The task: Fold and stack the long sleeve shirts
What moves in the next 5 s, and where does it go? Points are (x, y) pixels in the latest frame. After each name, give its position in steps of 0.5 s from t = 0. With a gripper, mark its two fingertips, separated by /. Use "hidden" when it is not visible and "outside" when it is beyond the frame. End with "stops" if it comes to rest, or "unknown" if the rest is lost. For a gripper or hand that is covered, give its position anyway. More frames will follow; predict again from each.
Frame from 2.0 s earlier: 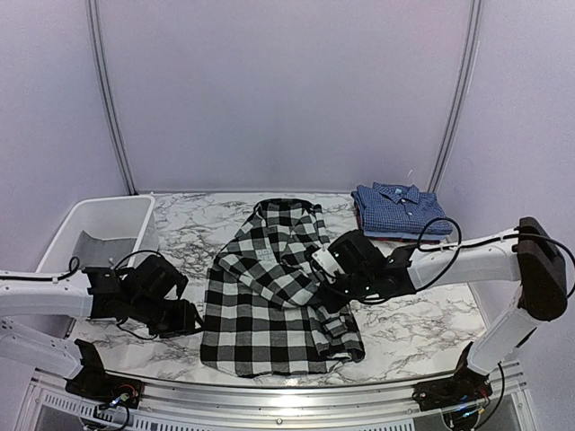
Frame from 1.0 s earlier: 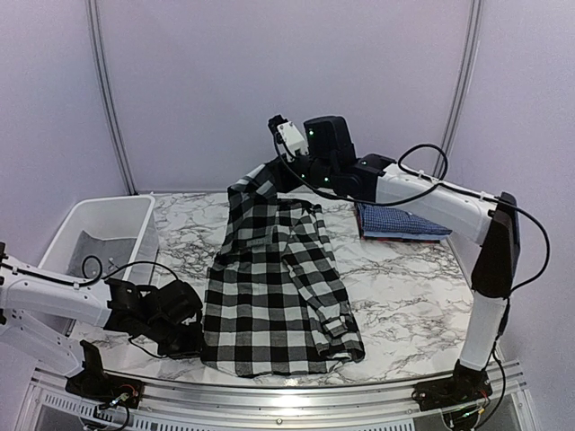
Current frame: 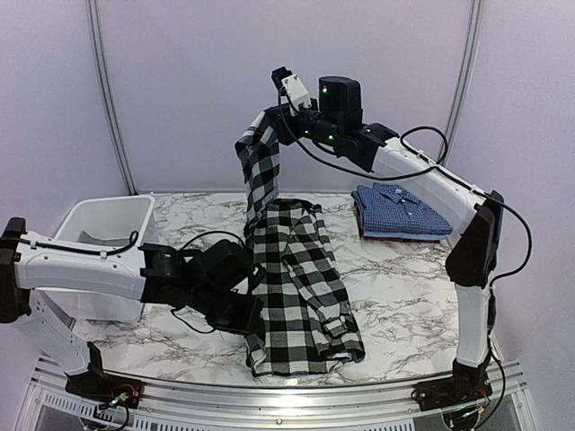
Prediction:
black and white plaid shirt: (292, 274) (298, 282) (301, 284) (301, 287) (300, 295) stops
robot's left gripper: (263, 330)/(263, 330) (296, 338)/(296, 338) (304, 341)/(304, 341) (290, 322)/(309, 327) (230, 280)/(250, 276) (242, 287)/(261, 283) (247, 288)/(266, 283) (247, 289)/(265, 284) (247, 286)/(266, 281) (243, 284)/(261, 279) (233, 289)/(252, 283)
robot's right gripper: (271, 114)/(271, 114) (299, 127)/(299, 127) (314, 133)/(314, 133) (313, 160)/(313, 160) (293, 234)/(293, 234) (300, 285)/(313, 271) (318, 288)/(338, 274) (307, 287)/(320, 278) (312, 253)/(312, 253) (298, 261)/(298, 261) (271, 317)/(277, 307)

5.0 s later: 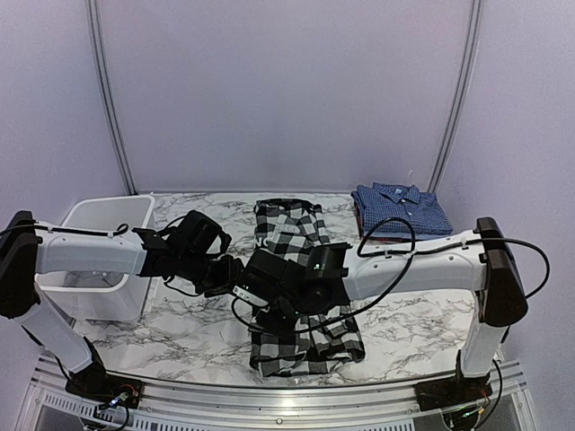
robot's left gripper: (233, 289)/(252, 283) (236, 301)/(252, 297) (243, 323)/(257, 322) (247, 324)/(254, 324) (253, 325)/(253, 325) (256, 322)/(256, 322) (260, 319)/(260, 319) (260, 321)/(264, 320) (258, 331)/(269, 330) (260, 328)/(271, 328) (268, 326)/(268, 326)
robot's right gripper: (267, 321)/(274, 307) (297, 275)/(309, 269) (301, 263)/(312, 263) (308, 264)/(319, 266) (306, 266)/(318, 267) (306, 269)/(315, 270) (308, 259)/(308, 259) (312, 262)/(315, 263) (308, 262)/(315, 262) (310, 262)/(317, 262) (313, 260)/(320, 260)

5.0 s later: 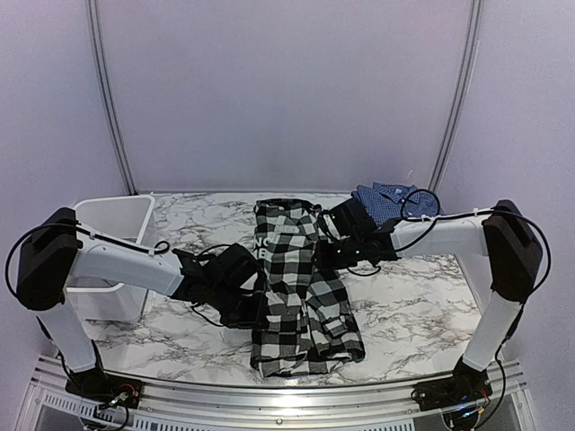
robot's left gripper: (268, 326)/(268, 326) (267, 319)/(267, 319) (260, 326)/(260, 326) (258, 336)/(258, 336) (257, 337)/(257, 337) (259, 341)/(259, 341) (259, 342)/(259, 342) (256, 340)/(260, 340) (250, 320)/(264, 318) (238, 240)/(252, 236) (245, 250)/(257, 246)
robot's right gripper: (312, 260)/(319, 260) (314, 257)/(322, 256) (302, 253)/(308, 252) (300, 250)/(306, 250) (287, 226)/(294, 225) (280, 240)/(287, 239) (276, 229)/(284, 229) (262, 221)/(266, 220) (255, 207)/(266, 207) (279, 198)/(284, 199) (290, 248)/(292, 248)

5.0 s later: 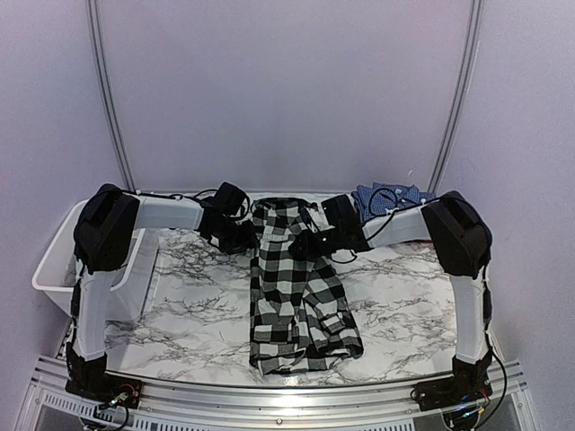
black and white plaid shirt: (296, 294) (296, 292) (270, 270) (268, 268) (268, 268) (268, 268) (270, 268) (270, 268) (271, 268) (272, 271) (272, 279)
robot's left gripper: (245, 249)/(258, 245) (256, 246)/(256, 246) (236, 228)/(236, 228) (216, 224)/(231, 216) (203, 285)/(220, 278) (217, 305)/(231, 300) (227, 313)/(236, 310) (220, 310)/(237, 305) (228, 306)/(239, 303) (238, 308)/(239, 308) (238, 316)/(238, 316)
robot's right gripper: (290, 249)/(293, 249) (292, 248)/(301, 249) (311, 246)/(321, 246) (323, 274)/(334, 273) (317, 285)/(332, 285) (315, 293)/(327, 294) (314, 298)/(326, 299) (315, 294)/(325, 297) (312, 292)/(322, 295) (315, 297)/(317, 298) (320, 304)/(320, 304)

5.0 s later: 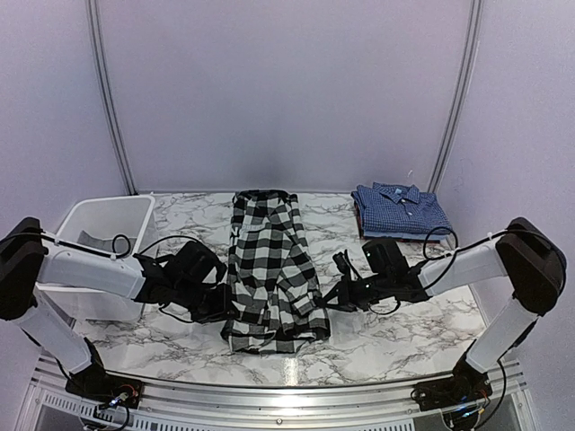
black and white plaid shirt: (272, 279) (270, 263) (268, 245) (270, 258) stops
robot's left gripper: (238, 315)/(238, 315) (244, 272)/(244, 272) (238, 263)/(238, 263) (241, 284)/(241, 284) (238, 287)/(245, 281) (224, 271)/(246, 254) (226, 274)/(249, 256) stops
robot's right gripper: (320, 304)/(320, 304) (306, 262)/(306, 262) (300, 255)/(300, 255) (316, 276)/(316, 276) (314, 269)/(317, 271) (308, 248)/(319, 253) (294, 254)/(304, 252) (256, 308)/(265, 300) (250, 315)/(259, 311) (250, 310)/(258, 308) (255, 303)/(255, 303)

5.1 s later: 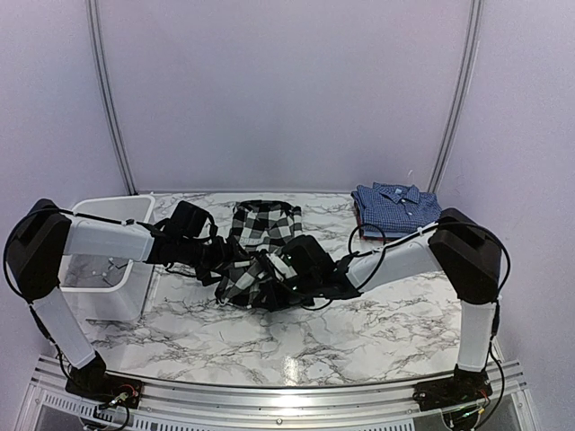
robot's left gripper: (227, 276)/(250, 258) (226, 272)/(250, 253) (213, 236)/(236, 217) (209, 251)/(232, 234) (249, 263)/(255, 260) (263, 271)/(267, 269) (263, 273)/(267, 272) (266, 275)/(269, 274) (266, 279)/(269, 278) (266, 283)/(269, 282) (264, 278)/(268, 276)
robot's right gripper: (255, 303)/(255, 303) (257, 282)/(257, 282) (253, 248)/(253, 248) (255, 238)/(264, 240) (280, 229)/(292, 229) (303, 238)/(319, 246) (300, 249)/(309, 258) (293, 242)/(299, 247) (293, 237)/(293, 237) (290, 244)/(296, 244) (302, 227)/(318, 226)

